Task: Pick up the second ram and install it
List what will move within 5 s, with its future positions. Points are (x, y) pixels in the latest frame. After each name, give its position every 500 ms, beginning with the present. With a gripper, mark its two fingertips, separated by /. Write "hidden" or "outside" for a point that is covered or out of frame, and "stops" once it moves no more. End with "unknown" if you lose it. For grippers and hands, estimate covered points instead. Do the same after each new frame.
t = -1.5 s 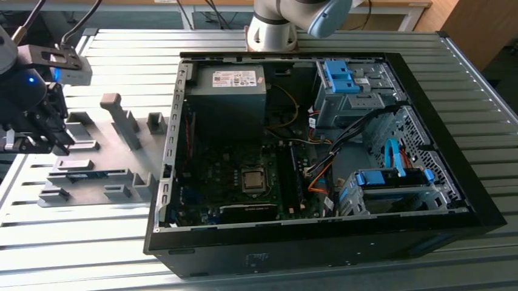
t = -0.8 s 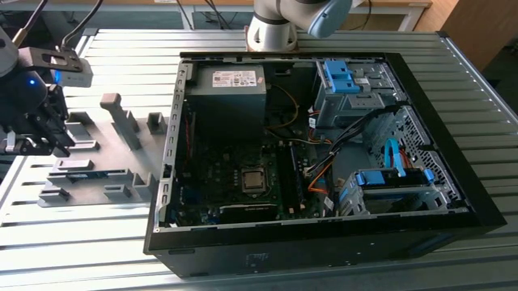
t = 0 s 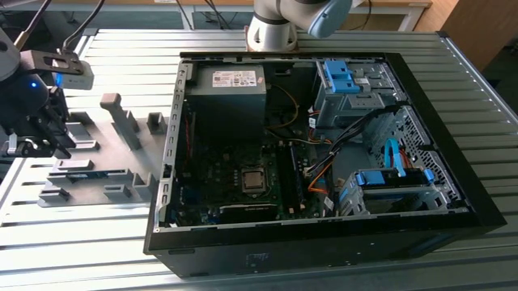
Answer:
gripper: (69, 147)/(65, 157) (70, 147)/(66, 157) (70, 148)/(66, 157) (71, 148)/(66, 158) (72, 150)/(68, 159) (72, 152)/(68, 161) (73, 154)/(69, 163) (74, 156)/(71, 165) (76, 157)/(72, 167) stops

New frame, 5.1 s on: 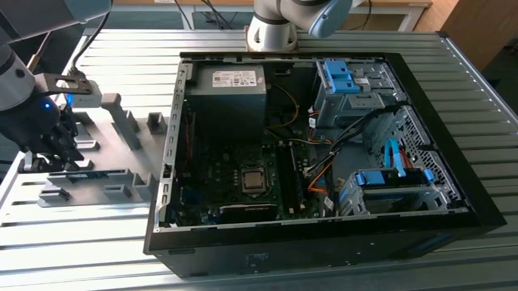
gripper: (77, 160)/(74, 169) (78, 158)/(73, 171) (79, 159)/(74, 172) (81, 161)/(77, 173) (83, 161)/(78, 174) (84, 162)/(79, 175) (85, 164)/(80, 176) (86, 165)/(82, 178) (86, 169)/(83, 175) stops

